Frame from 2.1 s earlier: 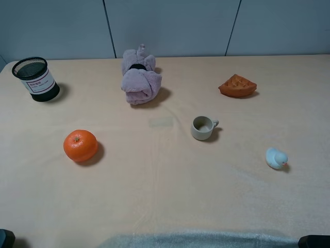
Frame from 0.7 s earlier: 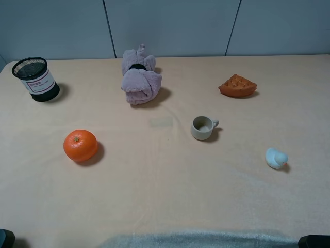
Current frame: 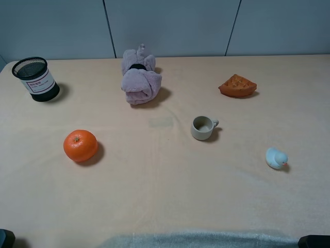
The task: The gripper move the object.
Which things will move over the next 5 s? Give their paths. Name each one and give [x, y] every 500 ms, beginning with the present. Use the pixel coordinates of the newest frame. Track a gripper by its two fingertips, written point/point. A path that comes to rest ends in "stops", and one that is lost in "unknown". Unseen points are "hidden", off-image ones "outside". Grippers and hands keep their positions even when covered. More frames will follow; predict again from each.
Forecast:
black robot gripper: outside [326, 65]/[325, 54] [299, 54]/[296, 45] [279, 61]/[277, 53] [260, 68]/[257, 62] [241, 76]/[238, 70] [235, 84]/[233, 75] [233, 89]/[233, 76] [233, 94]/[233, 79] stops

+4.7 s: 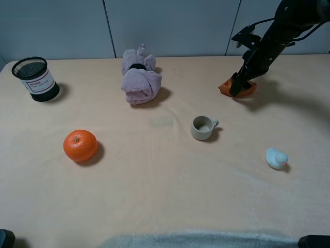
brown waffle wedge: [238, 86] [238, 86] [238, 86] [238, 86] [240, 82] [244, 76] [249, 68] [257, 59] [243, 57] [214, 63] [188, 73]
black robot gripper: [233, 96]/[233, 81] [233, 97]/[233, 81] [233, 97]/[233, 81] [233, 97]/[234, 81] [235, 94]/[236, 78] [238, 88]/[239, 71] [242, 78]/[244, 63] [246, 67]/[249, 52] [232, 67]/[237, 52] [205, 76]/[213, 58] [179, 88]/[189, 68]

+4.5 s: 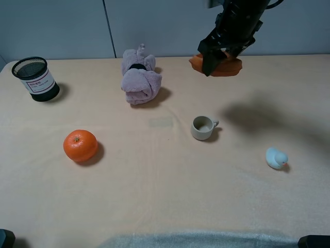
brown waffle wedge: [216, 63] [189, 73] [162, 83] [135, 93] [108, 108] [112, 126] [119, 140] [119, 146] [118, 149] [117, 149] [118, 154]
black robot gripper: [206, 75]/[214, 57] [180, 88]/[190, 68] [154, 100]/[166, 78] [128, 112]/[142, 88] [101, 129]/[119, 104] [107, 146]/[123, 121] [113, 159]/[128, 135] [114, 164]/[128, 141] [114, 167]/[128, 144] [113, 167]/[127, 144] [109, 173]/[130, 142]

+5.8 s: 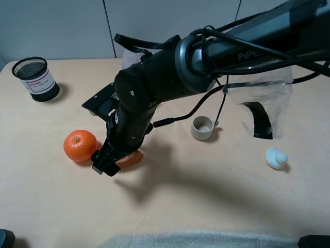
black robot gripper: [110, 175]/[133, 142] [104, 171]/[130, 138] [104, 159]/[134, 122] [131, 141]/[163, 104] [150, 108]/[185, 67] [176, 76]/[221, 22] [242, 88]/[294, 23] [326, 83]/[329, 57] outside outside outside

